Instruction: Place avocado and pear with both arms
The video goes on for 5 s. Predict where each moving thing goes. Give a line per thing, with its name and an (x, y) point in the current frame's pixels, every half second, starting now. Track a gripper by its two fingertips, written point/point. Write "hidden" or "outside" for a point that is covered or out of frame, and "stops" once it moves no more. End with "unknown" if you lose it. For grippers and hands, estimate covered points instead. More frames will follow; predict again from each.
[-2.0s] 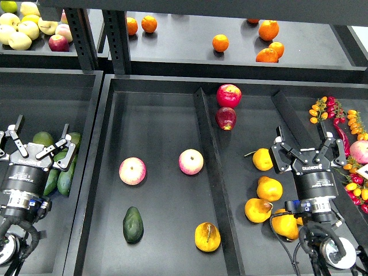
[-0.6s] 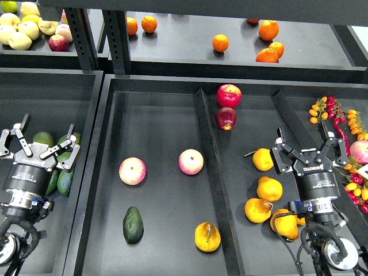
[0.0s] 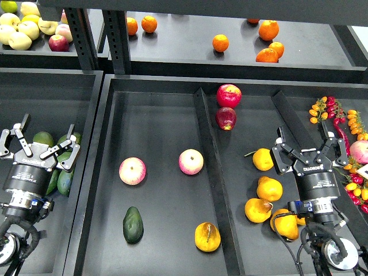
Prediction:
robot's left gripper: (99, 113)/(125, 140) (127, 143)/(129, 177) (129, 211)/(108, 236) (130, 217)/(103, 233) (132, 216)/(105, 229) (131, 212)/(104, 225) (134, 216)/(107, 228) (139, 219)/(112, 231) (143, 225)/(116, 237) (142, 226)/(119, 237) (137, 228)/(125, 234)
robot's right gripper: (328, 126)/(292, 127) (331, 126)/(295, 126) (331, 128)/(295, 128) (333, 132)/(298, 132) (334, 134)/(299, 133) (334, 134)/(298, 133) (333, 133)/(297, 132) (333, 132)/(298, 131) stops

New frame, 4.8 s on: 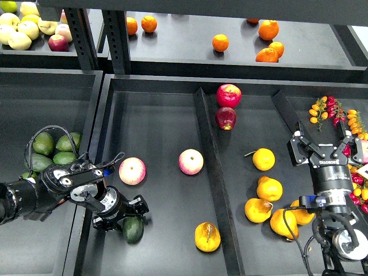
dark green avocado: (133, 225) (138, 218) (125, 188) (66, 159) (26, 166) (21, 179) (23, 186) (28, 191) (33, 192) (36, 193) (47, 203)
robot's left gripper: (139, 228)/(123, 236) (139, 224)/(128, 230) (139, 189)/(132, 194) (65, 152)/(57, 159) (23, 168)/(14, 176) (22, 179)/(12, 187) (27, 188)/(17, 197) (33, 192)/(23, 202) (39, 192)/(26, 204) (43, 189)/(24, 207) (47, 187)/(24, 209)
robot's right gripper: (335, 130)/(299, 129) (336, 130)/(299, 129) (335, 129)/(299, 128) (333, 128)/(297, 127) (334, 126)/(298, 125) (335, 124)/(298, 124) (335, 123)/(298, 122) stops

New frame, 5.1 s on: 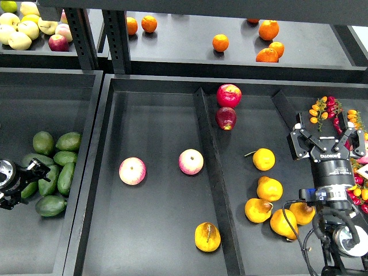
robot's left gripper: (47, 187)/(24, 209) (49, 185)/(25, 208) (53, 183)/(29, 206) (61, 182)/(37, 205) (66, 182)/(43, 204) (73, 180)/(52, 203) (85, 177)/(63, 200) (87, 178)/(66, 200) stops
robot's right gripper: (337, 121)/(300, 121) (334, 120)/(297, 121) (329, 114)/(291, 118) (286, 105)/(258, 131) (248, 156)/(250, 191) (234, 187)/(247, 217) (220, 209)/(238, 235) (210, 210)/(227, 235) (209, 211)/(227, 237) (206, 214)/(222, 237) (209, 219)/(223, 240)

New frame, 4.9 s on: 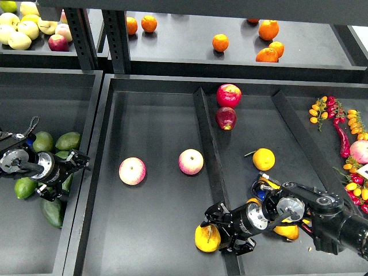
yellow pear: (208, 237) (208, 238) (207, 235) (199, 216) (223, 187) (250, 205) (266, 237) (267, 245) (268, 245) (263, 243) (263, 243)
robot's left gripper: (88, 177)/(67, 199) (88, 177)/(67, 199) (88, 178)/(67, 200) (87, 178)/(66, 201) (87, 177)/(66, 200) (87, 177)/(67, 200) (87, 177)/(66, 200) (86, 176)/(66, 199) (87, 175)/(66, 198) (86, 174)/(65, 197) (79, 160)/(61, 185)
robot's right gripper: (209, 218)/(224, 240) (210, 226)/(218, 237) (214, 229)/(215, 231) (204, 210)/(204, 210) (227, 177)/(227, 178) (267, 203)/(268, 204) (280, 230)/(281, 231) (278, 239)/(279, 242) (283, 231)/(289, 247) (279, 212)/(290, 240) (295, 196)/(306, 227)

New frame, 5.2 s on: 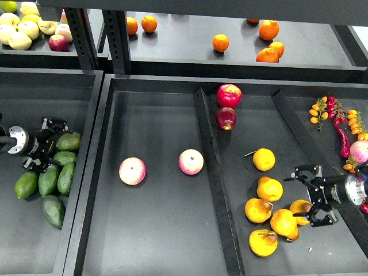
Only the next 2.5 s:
robot's left gripper: (73, 149)/(57, 175) (100, 104)/(101, 136) (131, 112)/(142, 143) (139, 110)/(158, 139) (96, 102)/(125, 123) (68, 110)/(100, 128)
robot's right gripper: (297, 187)/(305, 219) (300, 142)/(297, 174) (283, 111)/(261, 136) (267, 104)/(238, 120) (290, 102)/(258, 108) (288, 131)/(256, 138)

